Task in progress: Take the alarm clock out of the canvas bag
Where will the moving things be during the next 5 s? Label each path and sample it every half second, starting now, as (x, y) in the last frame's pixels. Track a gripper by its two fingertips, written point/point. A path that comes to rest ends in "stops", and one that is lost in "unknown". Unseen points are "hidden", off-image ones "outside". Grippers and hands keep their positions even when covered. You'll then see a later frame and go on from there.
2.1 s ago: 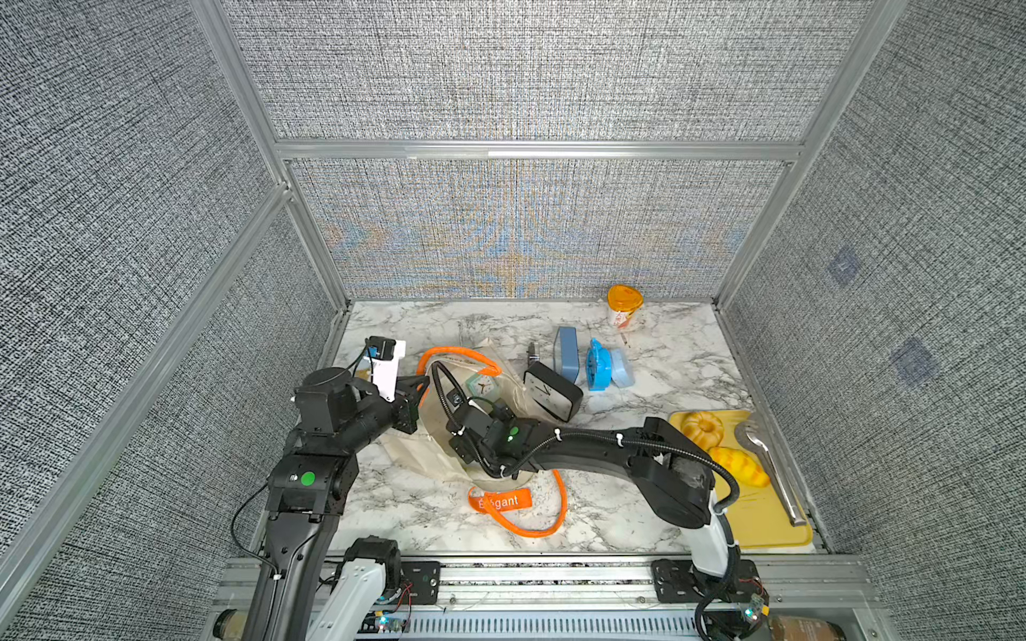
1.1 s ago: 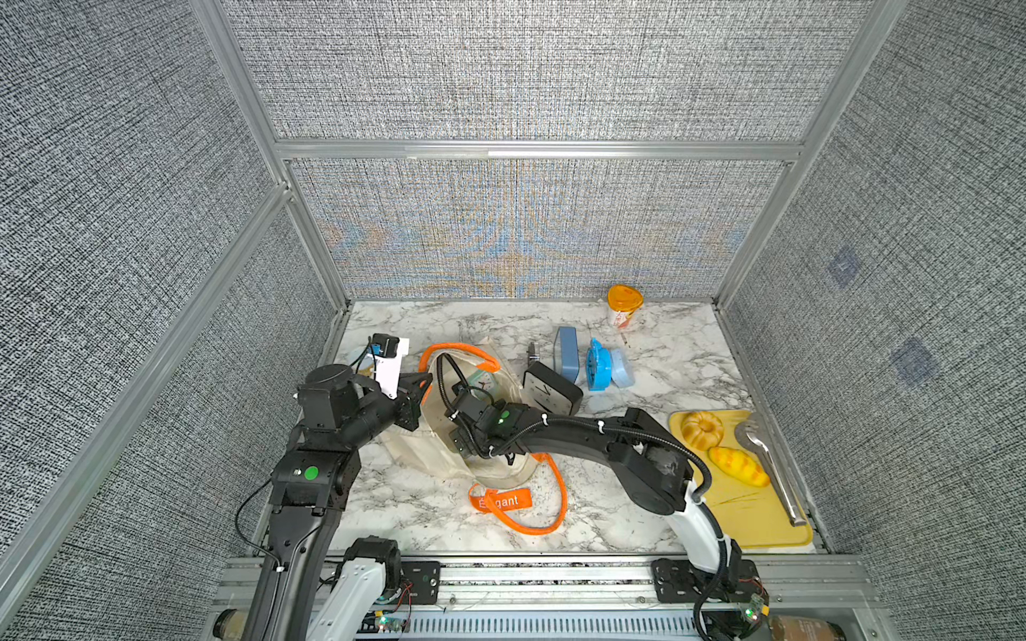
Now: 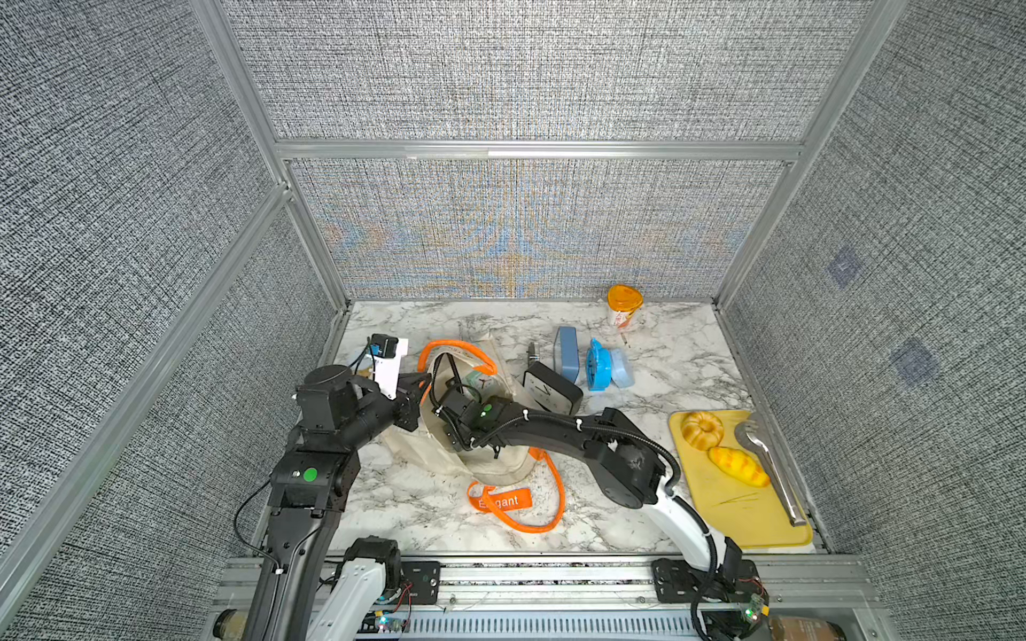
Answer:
white round alarm clock: hidden hidden (495, 454) (499, 461) (517, 469) (524, 485) (513, 504) stops
left gripper: (431, 375)/(430, 380) (428, 373)/(426, 378) (421, 373)/(419, 378) (408, 369)/(408, 373) (400, 365)/(402, 370) (398, 364)/(400, 369) (401, 366)/(403, 370) (403, 372)/(405, 377) (404, 377)/(405, 382) stops
right gripper: (433, 426)/(449, 445) (439, 430)/(455, 449) (462, 444)/(478, 462) (474, 457)/(491, 474) (497, 455)/(515, 474) (522, 448)/(538, 467) (523, 460)/(539, 479) (500, 492)/(526, 500) (484, 513)/(528, 496) (484, 517)/(541, 489) (484, 519)/(541, 491)

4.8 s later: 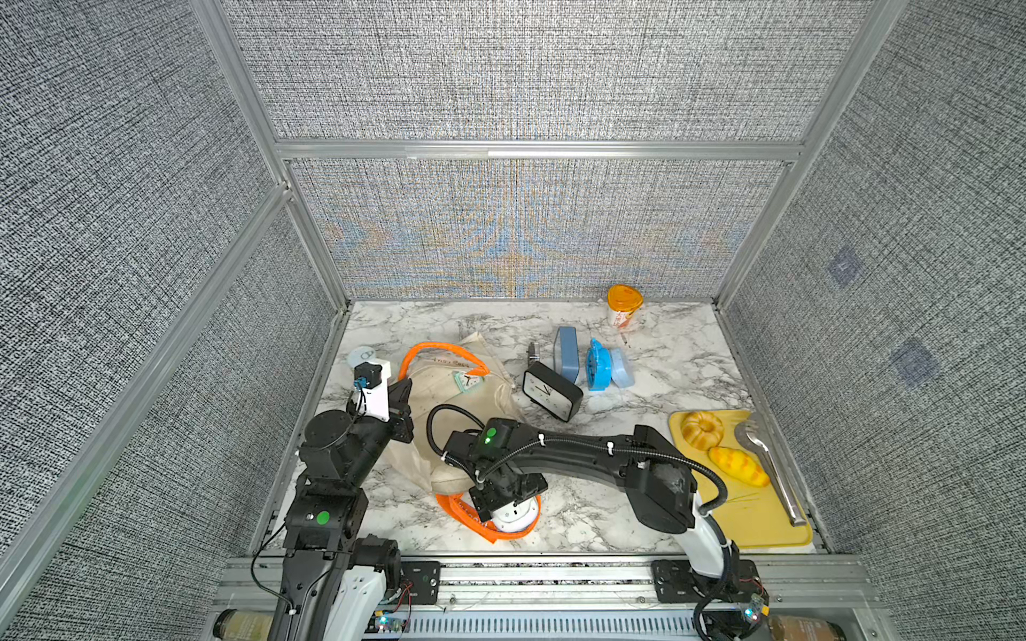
white round alarm clock: (513, 508) (511, 511) (511, 511) (528, 498) (525, 496) (523, 494) (523, 494) (520, 491) (517, 485) (503, 466) (497, 459)
right gripper: (484, 518)/(542, 490) (483, 521)/(540, 492) (479, 521)/(537, 490) (507, 502)/(558, 478) (521, 487)/(561, 470) (542, 474)/(561, 486) (535, 476)/(555, 502) (521, 480)/(540, 511) (517, 476)/(536, 508) (505, 459)/(524, 488) (496, 451)/(515, 480)

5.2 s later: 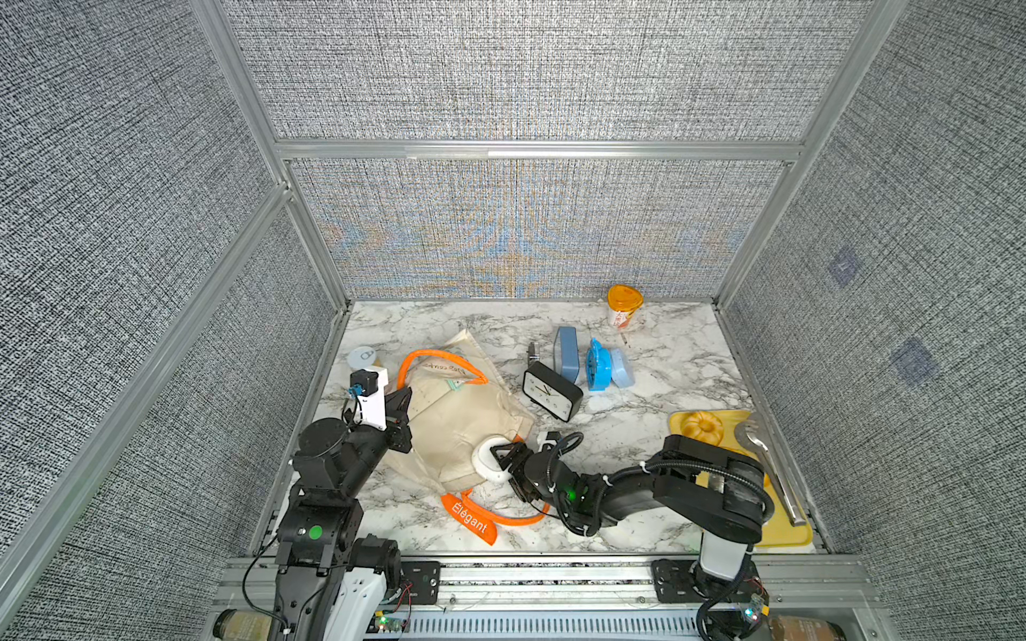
white round alarm clock: (495, 458) (505, 450) (515, 442) (524, 434) (599, 432) (625, 428) (618, 423) (612, 419) (610, 418) hidden hidden
left gripper: (409, 386)/(410, 391) (405, 385)/(407, 389) (401, 383)/(403, 388) (398, 381)/(399, 386) (400, 378)/(401, 383) (404, 378)/(406, 382) (409, 379)/(411, 384) (415, 381)/(416, 386) (422, 382)/(423, 387) (427, 384)/(427, 389) (431, 387)/(431, 391)
right gripper: (494, 449)/(511, 478) (504, 443)/(520, 470) (515, 438)/(528, 462) (526, 433)/(537, 454) (597, 424)/(600, 447) (624, 417)/(624, 441) (621, 412)/(623, 435) (618, 407)/(621, 430) (615, 378)/(627, 398) (530, 407)/(554, 431) (463, 429)/(485, 452)

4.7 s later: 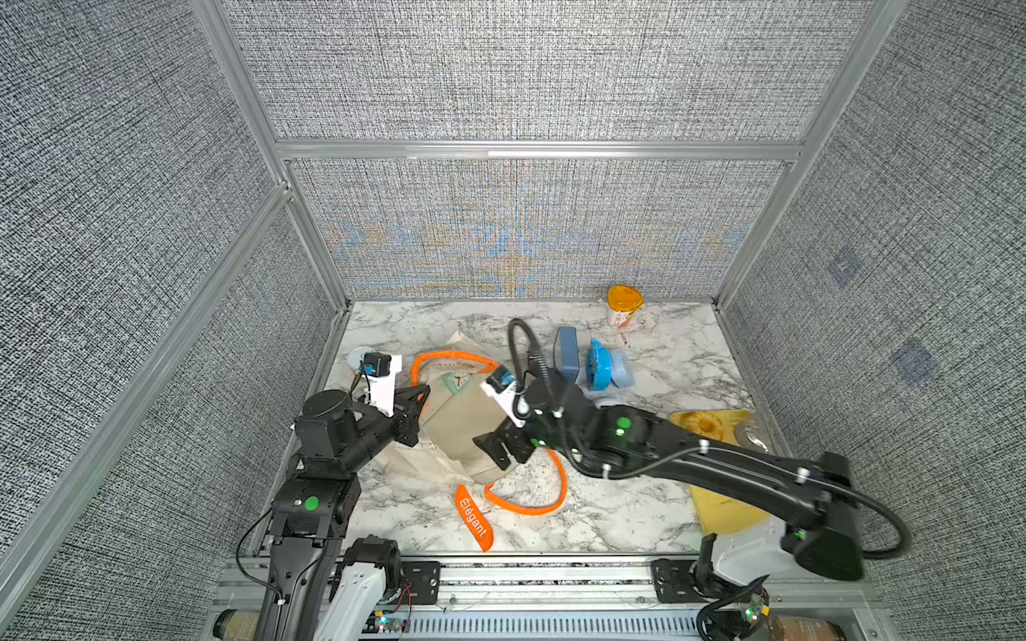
canvas bag with orange handles: (455, 426) (457, 426) (457, 425) (475, 413) (445, 421) (429, 433) (429, 435) (439, 438) (444, 436) (449, 436) (456, 437)
left gripper: (428, 385)/(428, 389) (433, 388)/(433, 393) (439, 378)/(438, 383) (447, 386)/(446, 391) (424, 371)/(424, 378) (413, 356)/(415, 360) (416, 355)/(418, 359) (445, 372)/(443, 377) (444, 389)/(441, 395) (443, 400)/(440, 405) (444, 408)/(440, 413)
right gripper: (475, 439)/(502, 466) (455, 423)/(475, 442) (454, 426)/(475, 442) (447, 391)/(457, 410) (434, 429)/(451, 448) (416, 470)/(438, 489) (429, 429)/(449, 449) (443, 387)/(459, 408) (442, 390)/(453, 410) (438, 410)/(447, 431) (439, 418)/(448, 439)

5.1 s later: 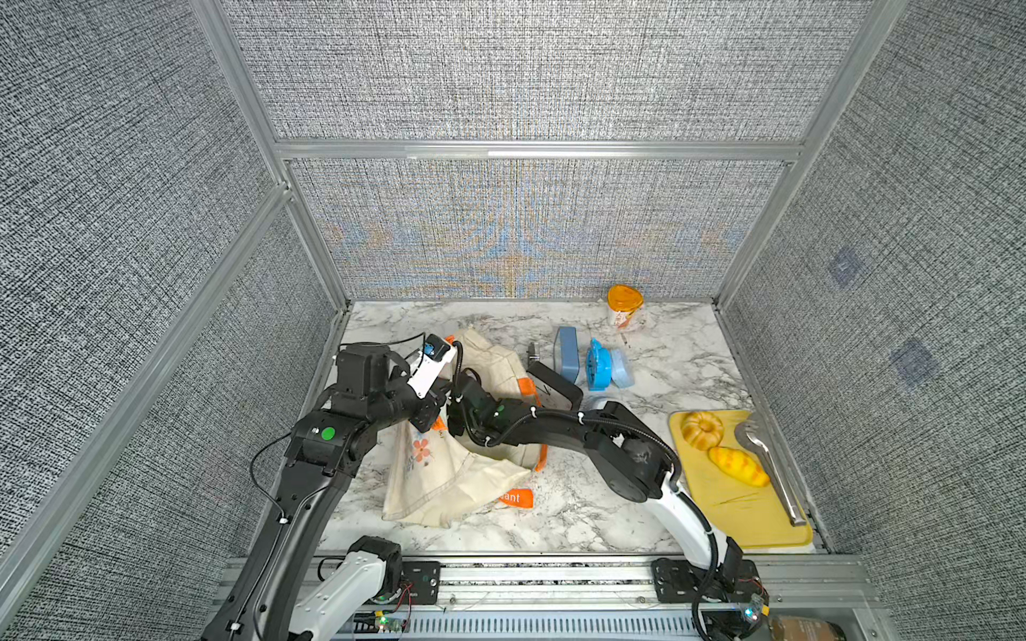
mint green square alarm clock: hidden hidden hidden hidden hidden hidden hidden hidden hidden (454, 378) (476, 376)
left gripper: (444, 409)/(441, 413) (447, 407)/(444, 412) (441, 417)/(438, 421) (430, 425)/(427, 429) (427, 431)/(424, 435) (429, 430)/(426, 435) (435, 424)/(432, 429) (439, 420)/(436, 425) (437, 424)/(434, 429) (430, 429)/(427, 434) (423, 431)/(420, 436)
right gripper: (441, 417)/(451, 436) (436, 402)/(444, 421) (436, 397)/(444, 418) (447, 387)/(459, 412) (445, 381)/(455, 405) (439, 383)/(448, 403) (437, 390)/(445, 411) (431, 397)/(439, 418) (432, 395)/(442, 413) (440, 391)/(461, 387) (465, 391)/(488, 384)

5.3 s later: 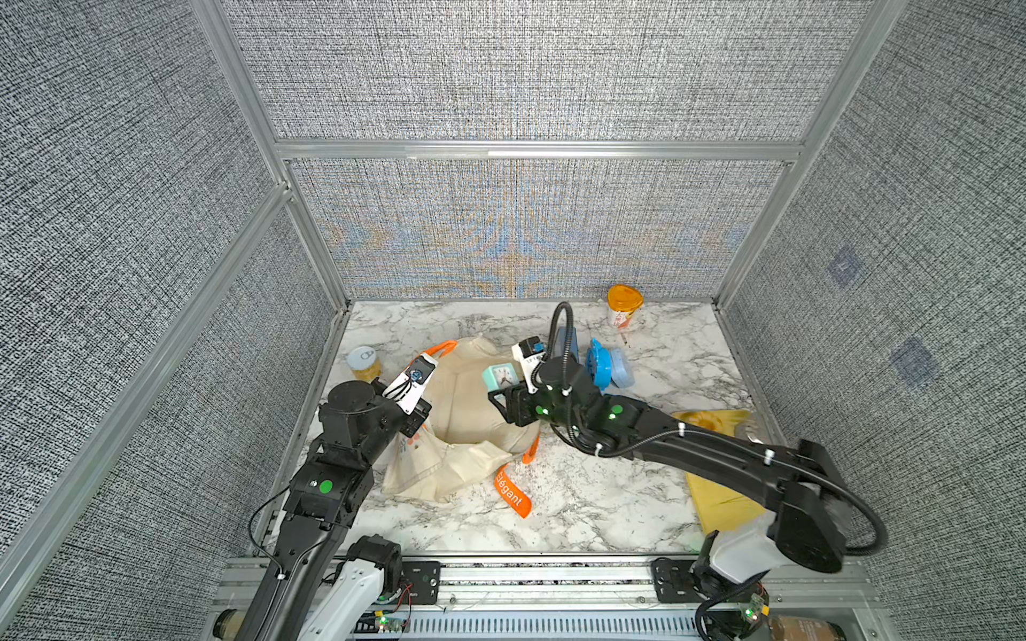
mint green square alarm clock: (500, 378) (553, 421) (588, 452) stops
left gripper: (418, 429)/(415, 434) (411, 388)/(411, 393) (407, 357)/(410, 361) (412, 345)/(415, 349) (410, 333)/(423, 335) (388, 322)/(416, 320) (355, 343)/(396, 337) (341, 378)/(393, 366) (348, 375)/(404, 364) (362, 381)/(413, 374) (375, 386)/(422, 385)
right gripper: (489, 394)/(513, 386) (546, 435)/(567, 426) (581, 461)/(602, 452) (574, 458)/(598, 450) (578, 435)/(604, 428) (612, 380)/(632, 380) (657, 351)/(672, 358) (665, 375)/(680, 380) (659, 391)/(673, 396) stops

